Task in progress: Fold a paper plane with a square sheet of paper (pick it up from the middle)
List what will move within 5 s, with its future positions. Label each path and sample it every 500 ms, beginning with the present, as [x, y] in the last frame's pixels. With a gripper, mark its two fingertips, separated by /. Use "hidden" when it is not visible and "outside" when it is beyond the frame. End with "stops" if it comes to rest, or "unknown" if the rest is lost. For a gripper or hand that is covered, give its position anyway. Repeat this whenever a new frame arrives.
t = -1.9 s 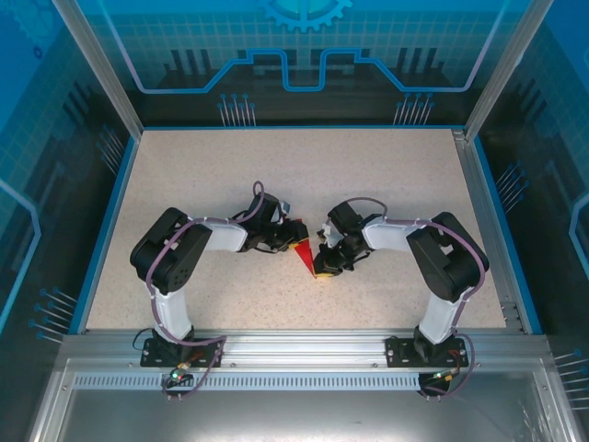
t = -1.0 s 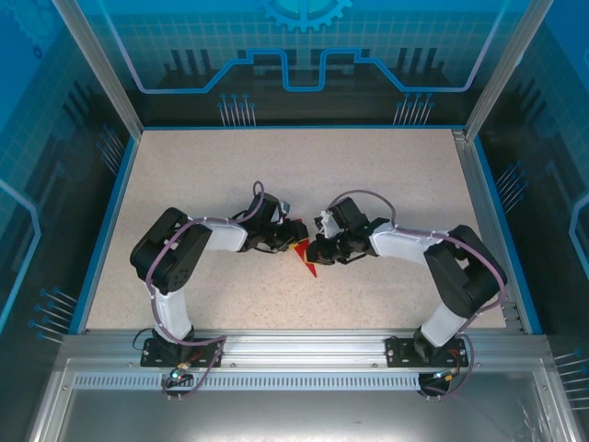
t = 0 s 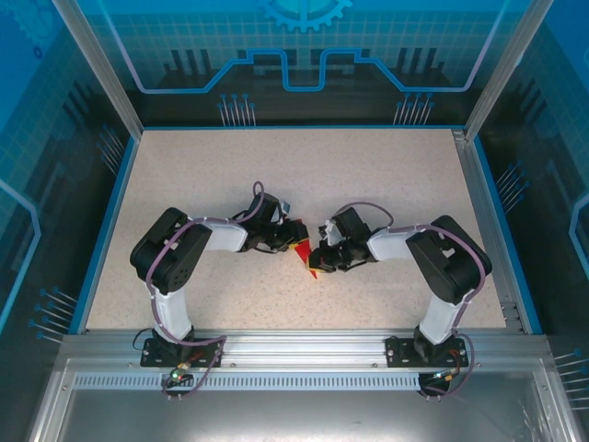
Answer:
robot's left gripper: [300, 242]/[308, 237] [300, 242]/[308, 237] [300, 242]/[308, 237] [300, 242]/[308, 237] [300, 242]/[308, 237] [300, 232]/[308, 227] [298, 239]/[306, 235] [298, 240]/[306, 235] [289, 232]/[296, 228] [279, 225]/[286, 220] [274, 209]/[282, 204]
robot's right gripper: [308, 267]/[308, 267] [313, 275]/[313, 275] [315, 275]/[316, 275] [303, 256]/[303, 256] [306, 259]/[306, 259] stops

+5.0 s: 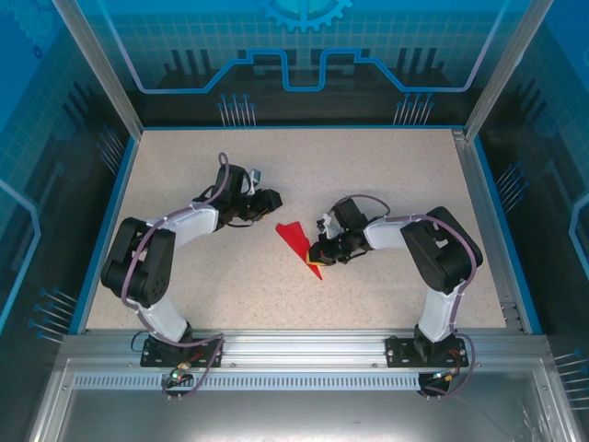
robot's left gripper: [275, 209]/[282, 204] [294, 232]/[300, 229] [292, 238]/[296, 235] [292, 237]/[296, 235] [292, 237]/[296, 235] [292, 237]/[296, 235] [292, 237]/[296, 235] [292, 237]/[296, 235] [292, 237]/[296, 235] [290, 227]/[299, 223] [281, 223]/[297, 215]
robot's right gripper: [309, 262]/[309, 262] [309, 262]/[309, 262] [305, 256]/[305, 256] [296, 253]/[296, 253] [298, 254]/[298, 254] [303, 259]/[304, 259] [309, 268]/[309, 268] [315, 276]/[316, 276] [325, 283]/[327, 284] [335, 243]/[352, 244] [338, 224]/[363, 227]

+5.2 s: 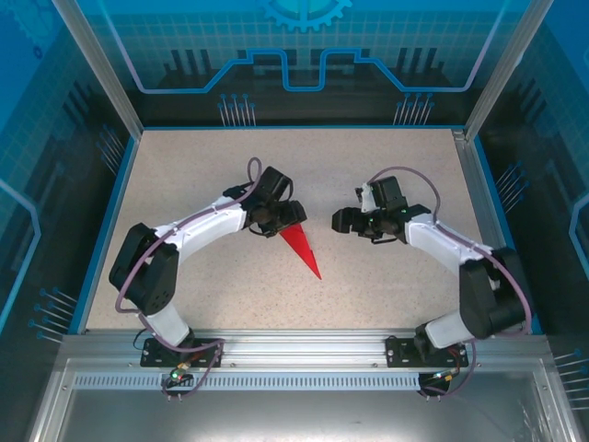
red folded paper plane: [299, 244] [299, 244] [299, 244] [299, 244] [298, 244] [298, 244] [298, 244] [298, 244] [298, 244] [309, 222] [319, 220]
robot's left gripper: [281, 228]/[300, 220] [285, 229]/[311, 218] [281, 241]/[305, 231] [282, 243]/[299, 236] [281, 246]/[288, 243] [281, 245]/[287, 243] [280, 247]/[286, 245] [280, 246]/[287, 243] [280, 246]/[286, 243] [269, 230]/[278, 226] [266, 233]/[274, 229]
robot's right gripper: [334, 225]/[353, 228] [326, 224]/[341, 230] [326, 226]/[341, 232] [321, 233]/[335, 238] [309, 239]/[324, 242] [302, 246]/[315, 248] [299, 251]/[310, 252] [297, 255]/[306, 254] [300, 257]/[305, 257] [313, 235]/[314, 235] [323, 230]/[324, 230]

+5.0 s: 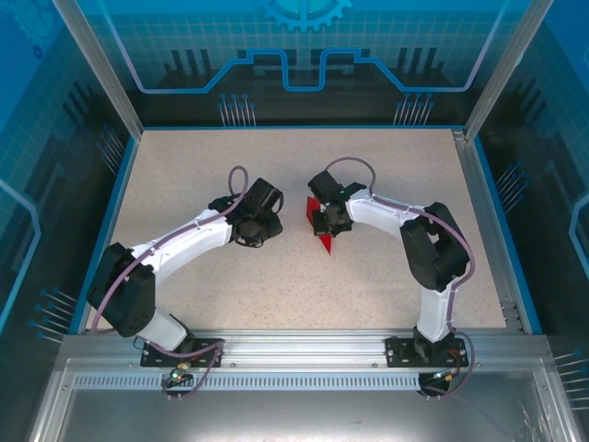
robot's left gripper: [266, 233]/[274, 229] [264, 235]/[273, 230] [264, 235]/[272, 231] [263, 236]/[272, 231] [264, 237]/[272, 233] [264, 237]/[272, 233] [263, 236]/[272, 232] [229, 221]/[261, 210] [176, 229]/[209, 218] [184, 213]/[216, 208] [186, 212]/[216, 208]
robot's right gripper: [324, 230]/[324, 230] [325, 235]/[327, 235] [320, 233]/[326, 233] [317, 232]/[324, 231] [314, 232]/[325, 232] [312, 232]/[325, 231] [310, 215]/[330, 215] [389, 191]/[421, 196] [392, 211]/[421, 211] [378, 211]/[408, 206] [377, 208]/[407, 202]

